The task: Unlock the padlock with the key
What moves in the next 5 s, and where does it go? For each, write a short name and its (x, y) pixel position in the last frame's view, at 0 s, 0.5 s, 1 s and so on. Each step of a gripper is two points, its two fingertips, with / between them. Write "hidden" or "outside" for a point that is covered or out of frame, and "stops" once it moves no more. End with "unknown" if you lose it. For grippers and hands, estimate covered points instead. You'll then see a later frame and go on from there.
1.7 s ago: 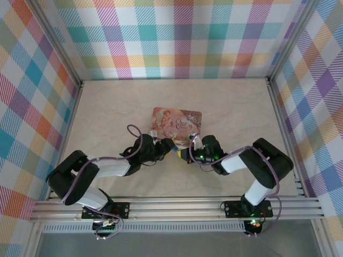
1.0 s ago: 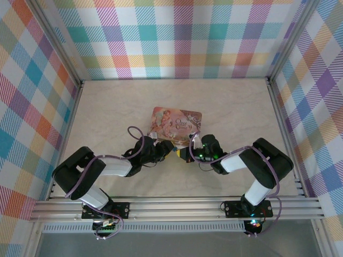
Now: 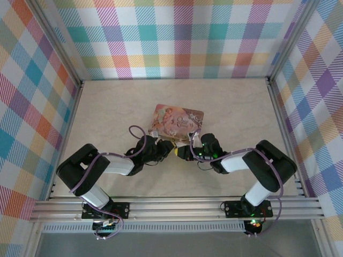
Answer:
robot's right gripper: (176, 150)/(178, 150) (181, 143)/(186, 141) (187, 137)/(203, 128) (187, 147)/(200, 130) (181, 159)/(188, 142) (179, 158)/(183, 147) (176, 152)/(179, 144) (176, 149)/(178, 145) (176, 146)/(177, 145) stops

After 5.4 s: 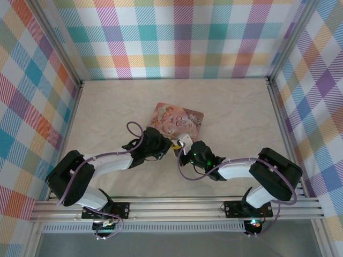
robot's left gripper: (172, 142)/(173, 142) (172, 143)/(173, 143) (172, 144)/(175, 141) (159, 137)/(166, 132) (154, 139)/(162, 133) (139, 134)/(152, 125) (142, 128)/(155, 120) (145, 134)/(156, 128) (147, 138)/(158, 132) (144, 134)/(155, 128) (158, 124)/(169, 118)
robot's right gripper: (176, 146)/(176, 145) (176, 147)/(176, 147) (179, 148)/(179, 148) (180, 149)/(180, 149) (182, 149)/(182, 149) (183, 148)/(190, 148) (182, 147)/(191, 146) (183, 137)/(193, 136) (184, 131)/(194, 130) (185, 135)/(194, 133) (181, 139)/(188, 137)

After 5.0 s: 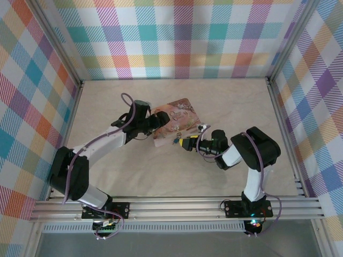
small blue padlock: (177, 140) (177, 140) (177, 140) (177, 141) (177, 141) (176, 142) (177, 143) (177, 144) (179, 145) (180, 146) (184, 146)
small silver key: (174, 144) (174, 144) (174, 144) (175, 145) (175, 147) (174, 148) (175, 149) (176, 150) (177, 151) (178, 151) (182, 152)
robot's left gripper: (158, 124)/(169, 118) (161, 122)/(172, 116) (161, 123)/(173, 117) (161, 122)/(173, 117) (162, 122)/(173, 117) (162, 122)/(173, 117) (162, 122)/(173, 117) (162, 122)/(173, 117) (162, 123)/(173, 117) (163, 123)/(174, 118) (167, 125)/(178, 120)
robot's right gripper: (181, 139)/(188, 137) (178, 138)/(185, 136) (176, 138)/(183, 135) (174, 138)/(181, 136) (174, 138)/(178, 136) (175, 139)/(178, 137) (176, 139)/(178, 138) (178, 138)/(178, 138) (180, 139)/(180, 139) (182, 140)/(182, 140) (186, 140)/(186, 140)

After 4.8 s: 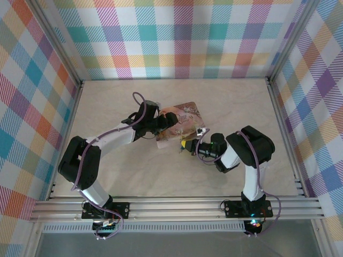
small blue padlock: (182, 147) (187, 146) (190, 146) (191, 145) (191, 145) (191, 145) (191, 145) (191, 145) (192, 142) (193, 140) (193, 138)
small silver key: (180, 152) (184, 152) (188, 151) (189, 151) (189, 151) (189, 151) (190, 151) (190, 151) (190, 148) (191, 146) (191, 144)
robot's left gripper: (165, 124)/(176, 119) (169, 128)/(181, 124) (169, 132)/(180, 128) (169, 132)/(180, 128) (169, 132)/(180, 128) (169, 132)/(180, 128) (168, 132)/(179, 127) (168, 132)/(179, 127) (169, 132)/(181, 128) (173, 135)/(184, 132) (172, 136)/(185, 132)
robot's right gripper: (184, 140)/(184, 140) (189, 139)/(189, 139) (192, 139)/(192, 139) (193, 139)/(193, 139) (193, 139)/(193, 139) (192, 139)/(193, 139) (193, 138)/(193, 138) (193, 137)/(193, 137) (195, 135)/(195, 135) (197, 133)/(197, 133) (198, 131)/(198, 131)

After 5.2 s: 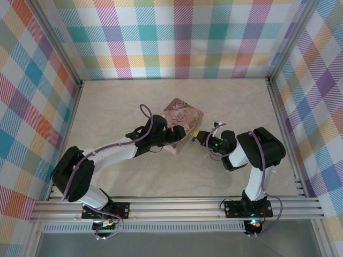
pink illustrated tin box: (178, 126) (178, 126) (176, 125) (172, 124) stops
small blue padlock: (193, 138) (199, 132) (202, 134) (203, 148) (202, 161) (202, 169) (198, 169) (195, 168) stops
small silver key: (191, 143) (196, 138) (200, 140) (202, 154) (202, 167) (201, 175) (198, 175) (196, 174) stops
robot's left gripper: (172, 136)/(185, 132) (172, 136)/(185, 132) (167, 134)/(179, 130) (158, 129)/(171, 124) (153, 130)/(167, 124) (145, 127)/(161, 123) (144, 127)/(160, 123) (143, 128)/(159, 124) (142, 128)/(158, 124) (140, 128)/(156, 124) (131, 124)/(149, 120)
robot's right gripper: (198, 131)/(198, 131) (203, 126)/(203, 126) (206, 124)/(206, 124) (206, 139)/(206, 139) (202, 156)/(203, 156) (202, 161)/(202, 161) (198, 163)/(198, 163) (193, 161)/(194, 161) (192, 161)/(194, 161) (195, 157)/(199, 157) (203, 139)/(216, 138)

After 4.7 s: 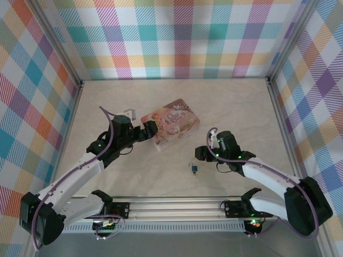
robot's left gripper: (138, 127)/(154, 123) (124, 125)/(142, 121) (118, 126)/(137, 122) (117, 126)/(136, 122) (117, 127)/(136, 123) (111, 119)/(132, 116) (97, 125)/(118, 120) (100, 131)/(120, 127) (106, 133)/(125, 132) (99, 136)/(118, 131) (105, 127)/(123, 125)
robot's right gripper: (196, 151)/(203, 151) (211, 133)/(228, 133) (231, 122)/(250, 126) (229, 128)/(248, 130) (231, 126)/(249, 127) (232, 120)/(250, 122) stops

